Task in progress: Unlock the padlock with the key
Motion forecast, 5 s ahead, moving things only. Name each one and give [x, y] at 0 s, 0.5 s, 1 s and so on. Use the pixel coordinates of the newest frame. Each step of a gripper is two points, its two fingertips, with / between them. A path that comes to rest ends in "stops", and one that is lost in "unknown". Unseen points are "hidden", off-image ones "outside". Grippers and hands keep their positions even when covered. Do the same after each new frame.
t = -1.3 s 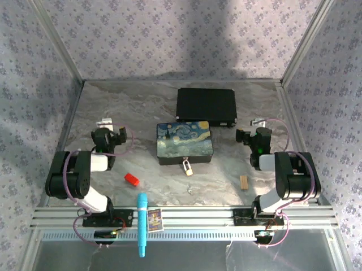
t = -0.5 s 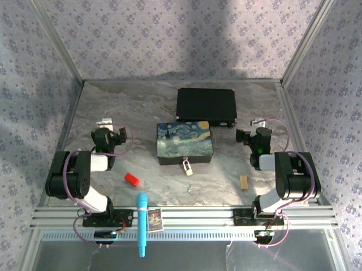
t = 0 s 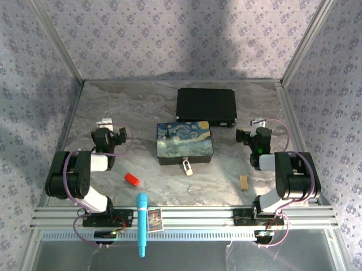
robot's left gripper: [100, 131]/[120, 128] [100, 131]/[120, 128] [89, 121]/[109, 113] [131, 143]/[144, 134] [158, 166]/[169, 161] [159, 169]/[170, 164] [159, 168]/[170, 163] [159, 169]/[170, 163] [163, 170]/[174, 165] [174, 171]/[183, 164] [187, 173]/[191, 157]
robot's right gripper: [242, 129]/[261, 130] [241, 129]/[261, 130] [250, 117]/[270, 121] [221, 139]/[238, 140] [197, 177]/[208, 174] [186, 190]/[193, 187] [188, 190]/[193, 188] [189, 189]/[190, 189] [194, 187]/[194, 187] [196, 183]/[196, 183] [188, 169]/[188, 169]

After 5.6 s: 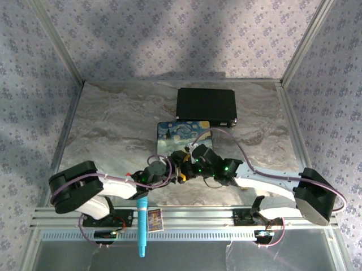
small silver key: hidden hidden hidden [183, 143] [173, 140] [172, 140] [177, 143] [182, 146] [197, 155] [206, 166] [208, 170]
robot's left gripper: [189, 169]/[189, 155] [186, 167]/[186, 161] [183, 165]/[183, 164] [173, 145]/[173, 145] [168, 133]/[168, 133] [168, 131]/[168, 131] [167, 130]/[167, 130] [157, 137]/[168, 129] [171, 155]/[183, 152] [179, 169]/[190, 167] [182, 169]/[190, 168]
robot's right gripper: [181, 167]/[182, 167] [185, 167]/[185, 167] [185, 165]/[185, 165] [182, 142]/[189, 143] [172, 137]/[173, 138] [170, 140]/[170, 140] [169, 139]/[169, 139] [177, 142]/[178, 142] [200, 156]/[200, 156] [209, 167]/[209, 167] [211, 172]/[211, 172]

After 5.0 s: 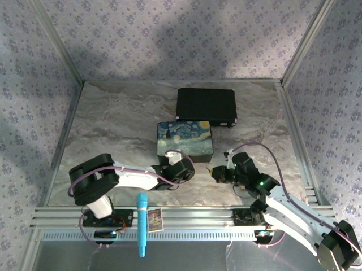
small silver key: [208, 170] [205, 171] [201, 172] [198, 173] [195, 171] [193, 169] [192, 166] [191, 163] stops
brass padlock: hidden hidden hidden [188, 165] [185, 161] [182, 157] [181, 154] stops
Starry Night tin box: [185, 142] [183, 141] [182, 141] [180, 140] [178, 138] [176, 137] [175, 136] [176, 135] stops
robot's left gripper: [182, 169]/[190, 168] [186, 168]/[190, 167] [189, 166]/[191, 165] [187, 163]/[189, 163] [185, 162]/[186, 161] [185, 161]/[186, 160] [182, 154]/[183, 153] stops
robot's right gripper: [211, 172]/[211, 172] [210, 173]/[210, 173] [206, 175]/[206, 175] [201, 173]/[201, 173] [199, 168]/[199, 169] [196, 170]/[196, 170] [193, 167]/[193, 167] [193, 162]/[193, 162] stops

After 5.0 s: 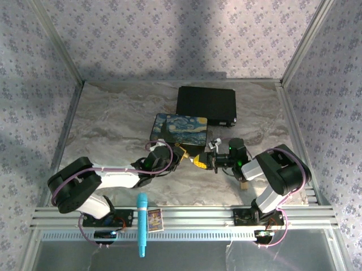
Starry Night tin box: [179, 134] [179, 134] [179, 135] [180, 135] [180, 135] [180, 135] [181, 135] [183, 135] [184, 134] stops

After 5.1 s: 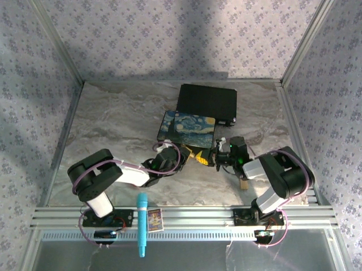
small silver key: [195, 157] [196, 159] [197, 165] [193, 165] [189, 165] [189, 165] hidden [187, 163] [186, 164] [186, 167] [185, 168]
brass padlock: [188, 154] [190, 156] [191, 161] [187, 161] [183, 161] [182, 161] [181, 161] [181, 160] [180, 161] stops
Starry Night tin box: [186, 134] [187, 135] [190, 138] [188, 138] [183, 138] [182, 138] [181, 138] [180, 137] [178, 137] stops
robot's left gripper: [190, 153]/[191, 152] [192, 154]/[192, 153] [191, 160]/[192, 159] [187, 160]/[188, 159] [184, 160]/[185, 159] [182, 161]/[183, 160] [182, 161]/[182, 160] [181, 160]/[182, 159] [182, 159]/[183, 158] [180, 162]/[181, 161] [180, 162]/[180, 162]
robot's right gripper: [196, 156]/[196, 156] [198, 158]/[198, 158] [202, 160]/[206, 164] [194, 170]/[208, 161] [192, 167]/[197, 161] [189, 172]/[194, 164] [187, 168]/[189, 163] [188, 164]/[188, 163] [189, 163]/[190, 161] [194, 163]/[199, 160] [191, 143]/[204, 140]

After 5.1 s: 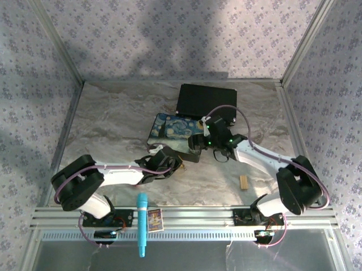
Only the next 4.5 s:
robot's left gripper: [179, 163]/[180, 162] [176, 163]/[178, 162] [172, 167]/[176, 166] [168, 168]/[172, 168] [168, 168]/[172, 168] [168, 169]/[173, 170] [168, 169]/[171, 170] [168, 169]/[171, 170] [168, 169]/[172, 170] [167, 168]/[169, 169]
robot's right gripper: [191, 141]/[203, 139] [190, 138]/[202, 137] [190, 137]/[201, 136] [189, 136]/[201, 135] [189, 136]/[201, 135] stops

